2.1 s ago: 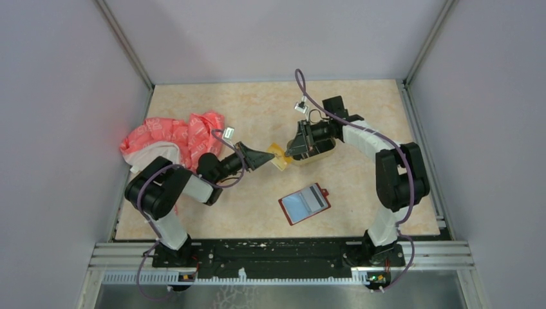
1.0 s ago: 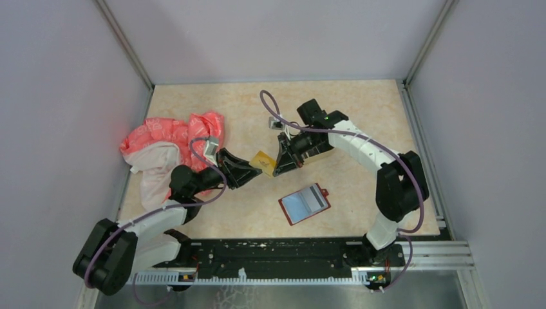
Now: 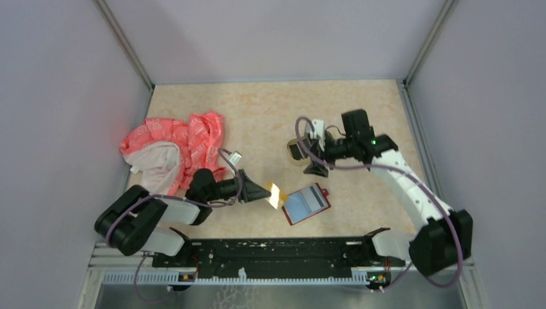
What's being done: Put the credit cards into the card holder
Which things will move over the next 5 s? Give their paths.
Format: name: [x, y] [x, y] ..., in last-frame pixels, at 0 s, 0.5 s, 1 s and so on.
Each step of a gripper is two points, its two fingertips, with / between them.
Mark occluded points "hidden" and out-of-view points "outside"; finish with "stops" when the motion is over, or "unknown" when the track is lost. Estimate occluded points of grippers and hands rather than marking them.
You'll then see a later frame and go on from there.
gold credit card: [276, 195] [293, 206] [297, 204] [300, 201] [298, 203] [297, 203] [297, 203] [297, 203] [296, 201] stops
robot's left gripper: [271, 194]/[271, 194] [289, 203]/[289, 203] [293, 204]/[293, 204] [296, 200]/[296, 200] [294, 201]/[294, 201] [293, 202]/[293, 202] [295, 201]/[295, 201] [293, 202]/[293, 202] [289, 197]/[289, 197] [291, 200]/[291, 200] [281, 197]/[284, 211]
robot's right gripper: [303, 171]/[306, 155] [312, 178]/[316, 163] [320, 186]/[324, 173] [322, 190]/[326, 178] [322, 192]/[326, 180] [322, 193]/[326, 181] [322, 193]/[326, 181] [317, 193]/[320, 179] [301, 199]/[297, 175] [293, 199]/[292, 194] [292, 196]/[292, 196]

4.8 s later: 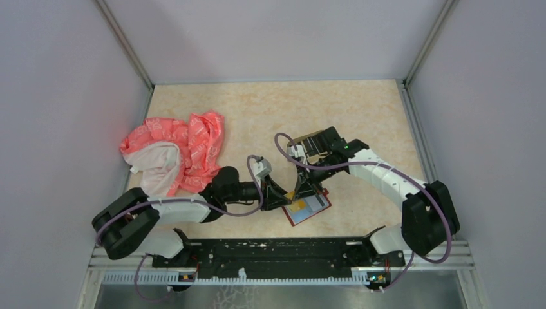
gold credit card: [295, 201] [292, 193] [292, 194] [292, 195] [295, 197] [305, 196] [313, 195] [312, 197] [312, 199] stops
robot's left gripper: [290, 196]/[291, 202] [285, 193]/[287, 208] [294, 196]/[294, 196] [295, 199]/[295, 199] [293, 199]/[294, 203] [274, 214]/[279, 214] [290, 209]/[294, 209] [292, 202]/[296, 202] [283, 202]/[290, 203] [286, 210]/[292, 209] [287, 209]/[292, 209]
robot's right gripper: [292, 199]/[292, 199] [292, 188]/[292, 188] [293, 190]/[291, 184] [295, 194]/[294, 188] [295, 191]/[295, 191] [311, 186]/[311, 186] [313, 189]/[313, 188] [313, 191]/[313, 191] [314, 192]/[315, 191] [313, 196]/[313, 196] [311, 197]/[312, 197]

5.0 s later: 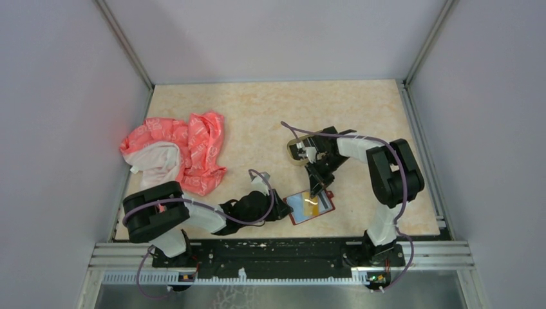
gold credit card: [311, 203] [310, 204] [309, 206] [309, 206] hidden hidden hidden hidden [303, 214] stops
robot's left gripper: [287, 209]/[292, 209] [287, 208]/[292, 208] [286, 206]/[292, 206] [303, 204]/[308, 206] [320, 202]/[326, 203] [321, 199]/[328, 200] [317, 198]/[321, 198] [312, 198]/[316, 198] [301, 200]/[306, 201] [286, 194]/[298, 198] [268, 195]/[288, 203]
robot's right gripper: [311, 197]/[312, 197] [311, 198]/[312, 197] [307, 198]/[309, 197] [306, 198]/[308, 197] [306, 198]/[308, 197] [306, 198]/[308, 196] [305, 196]/[308, 194] [309, 193]/[312, 190] [312, 188]/[315, 185] [311, 179]/[313, 174] [308, 185]/[308, 169]

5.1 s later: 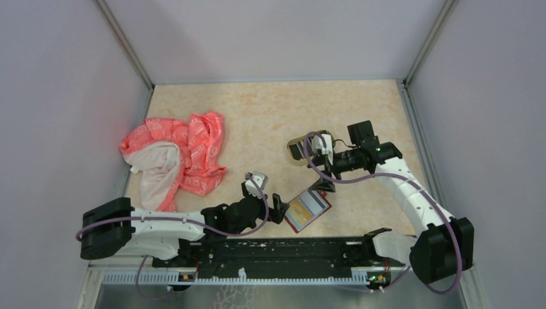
robot's left gripper: [268, 196]/[288, 204] [268, 206]/[286, 211] [268, 212]/[282, 212] [283, 214]/[289, 213] [287, 214]/[293, 212] [284, 195]/[290, 193] [281, 200]/[283, 200] [284, 203]/[285, 203] stops
robot's right gripper: [308, 187]/[307, 167] [312, 206]/[308, 179] [316, 207]/[311, 181] [313, 212]/[307, 194] [312, 215]/[306, 199] [309, 207]/[307, 203] [304, 204]/[304, 203] stops

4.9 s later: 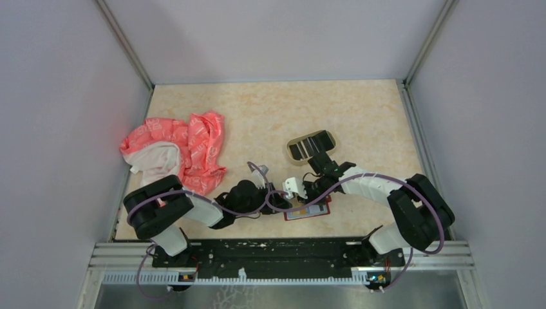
gold credit card: [299, 206] [299, 206] [300, 206] [310, 202] stops
robot's left gripper: [287, 205]/[291, 205] [288, 205]/[293, 205] [294, 204]/[298, 204] [308, 198]/[313, 199] [305, 189]/[312, 193] [279, 127]/[296, 136] [281, 139]/[294, 148] stops
robot's right gripper: [304, 205]/[304, 205] [304, 205]/[304, 205] [306, 204]/[305, 199] [314, 175]/[316, 169] [317, 168]/[321, 159] [316, 115]/[325, 107] [319, 132]/[328, 128] [322, 134]/[331, 132] [320, 138]/[329, 136] [316, 143]/[325, 142] [316, 142]/[324, 142]

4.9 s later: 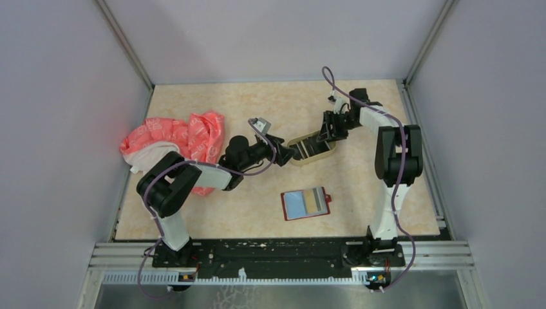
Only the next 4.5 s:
robot's right gripper: [317, 141]/[324, 142] [314, 140]/[319, 141] [310, 140]/[314, 141] [303, 147]/[306, 148] [296, 149]/[299, 150] [293, 152]/[297, 153] [293, 152]/[297, 153] [297, 150]/[300, 151] [303, 147]/[304, 148] [308, 145]/[308, 146]

